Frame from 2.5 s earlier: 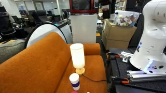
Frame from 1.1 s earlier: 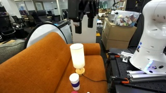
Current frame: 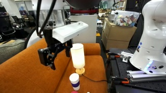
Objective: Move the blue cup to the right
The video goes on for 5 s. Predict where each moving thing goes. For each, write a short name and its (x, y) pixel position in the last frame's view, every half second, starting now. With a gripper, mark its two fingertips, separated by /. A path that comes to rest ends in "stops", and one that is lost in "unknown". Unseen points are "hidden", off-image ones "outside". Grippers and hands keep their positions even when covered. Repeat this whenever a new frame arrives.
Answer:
gripper: (67, 57)/(54, 68) (65, 58)/(52, 68) (57, 72)/(44, 85) (54, 77)/(40, 90) (53, 77)/(40, 91) (52, 85)/outside (51, 86)/outside outside outside outside outside

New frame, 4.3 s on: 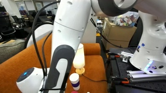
blue cup: hidden hidden hidden hidden hidden hidden hidden hidden hidden (52, 92) (58, 89)
gripper: outside outside outside outside outside outside outside outside outside outside (58, 84)/(58, 84)

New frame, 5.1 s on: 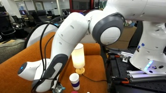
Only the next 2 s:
blue cup: (58, 89) (62, 92) (62, 92) stops
gripper: (59, 83)/(59, 84) (62, 88)/(62, 88) (65, 89)/(65, 91) (63, 90)/outside (60, 91)/outside

